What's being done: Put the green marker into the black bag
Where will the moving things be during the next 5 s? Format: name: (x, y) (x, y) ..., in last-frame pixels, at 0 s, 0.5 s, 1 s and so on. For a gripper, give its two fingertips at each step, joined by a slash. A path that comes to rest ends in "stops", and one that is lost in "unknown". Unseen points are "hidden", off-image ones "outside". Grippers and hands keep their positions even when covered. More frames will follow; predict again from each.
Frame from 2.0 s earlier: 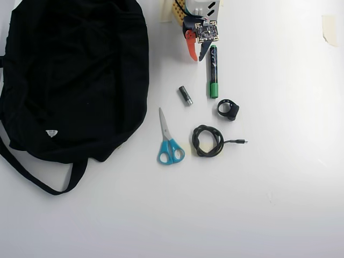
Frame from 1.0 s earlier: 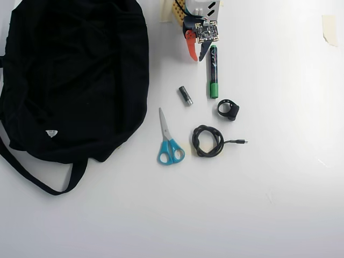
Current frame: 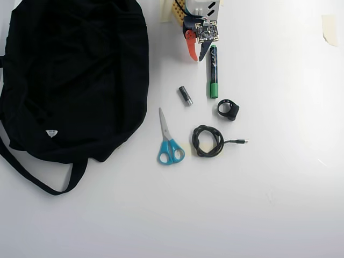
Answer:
gripper: (202, 62)/(202, 62) (217, 80)/(217, 80) (231, 116)/(231, 116) (220, 144)/(219, 144) (222, 143)/(222, 143) (232, 109)/(232, 109) (235, 72)/(235, 72) (238, 61)/(236, 63) (237, 63)/(227, 73) (235, 68)/(224, 78) (232, 66)/(219, 78)

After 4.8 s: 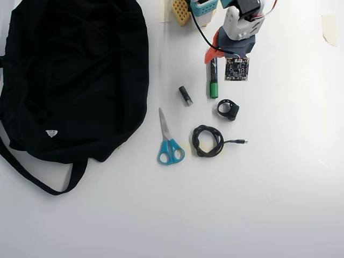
green marker: (214, 71) (214, 71) (214, 71) (214, 71) (214, 71) (219, 72) (221, 72) (223, 72) (225, 71) (225, 71) (208, 74)
gripper: (233, 67)/(222, 77) (230, 68)/(217, 79) (229, 68)/(216, 79) (228, 70)/(215, 81) (228, 70)/(218, 78) (228, 70)/(224, 73) (228, 70)/(225, 72) (230, 72)/(227, 74) (233, 70)/(230, 73) (234, 69)/(231, 72) (228, 74)/(225, 77)

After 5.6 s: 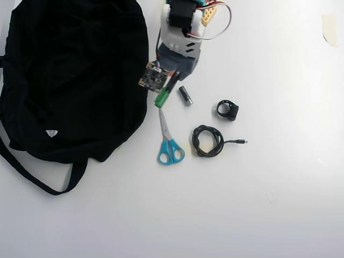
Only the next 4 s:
green marker: (174, 80) (113, 50) (86, 44) (82, 55) (80, 59) stops
gripper: (185, 83)/(182, 84) (143, 72)/(140, 72) (99, 71)/(88, 65) (190, 68)/(186, 69) (217, 52)/(217, 53) (208, 65)/(208, 65) (204, 66)/(204, 66) stops

